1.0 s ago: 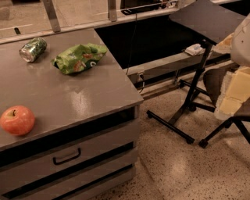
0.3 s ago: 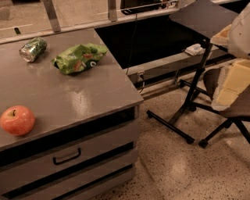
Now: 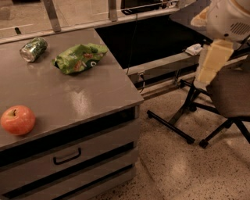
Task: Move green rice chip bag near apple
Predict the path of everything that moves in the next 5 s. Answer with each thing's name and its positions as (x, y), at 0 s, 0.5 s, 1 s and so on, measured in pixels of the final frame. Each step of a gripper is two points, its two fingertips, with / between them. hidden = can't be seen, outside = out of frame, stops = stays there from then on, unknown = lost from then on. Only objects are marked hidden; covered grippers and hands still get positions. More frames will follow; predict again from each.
robot gripper with yellow fingers: (199, 86)/(192, 23) (151, 70)/(147, 16) (136, 65)/(132, 13) (124, 61)/(120, 9) (111, 64)/(108, 13) (101, 70)/(98, 21) (94, 76)/(91, 28) (89, 79)/(87, 34) (89, 78)/(88, 35) (93, 77)/(92, 36) (92, 75)/(92, 37)

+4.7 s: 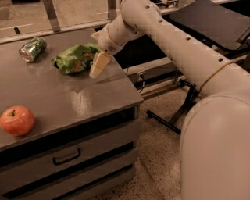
green rice chip bag: (79, 59) (79, 59) (77, 58) (75, 58) (72, 57) (69, 60) (64, 68) (59, 76) (55, 82) (57, 88) (59, 89)
robot gripper with yellow fingers: (93, 77)/(92, 36) (91, 74)/(92, 38) (88, 68)/(89, 44) (84, 62)/(87, 48) (82, 60)/(84, 48) (79, 61)/(81, 49) (75, 64)/(76, 52) (70, 71)/(71, 58) (67, 75)/(68, 62) (68, 83)/(66, 63) (73, 95)/(65, 54)

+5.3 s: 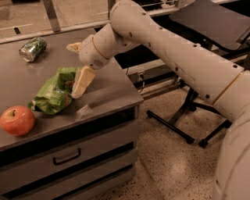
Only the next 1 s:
robot gripper with yellow fingers: (75, 96)/(67, 47) (86, 92)/(77, 42) (95, 87)/(85, 36)

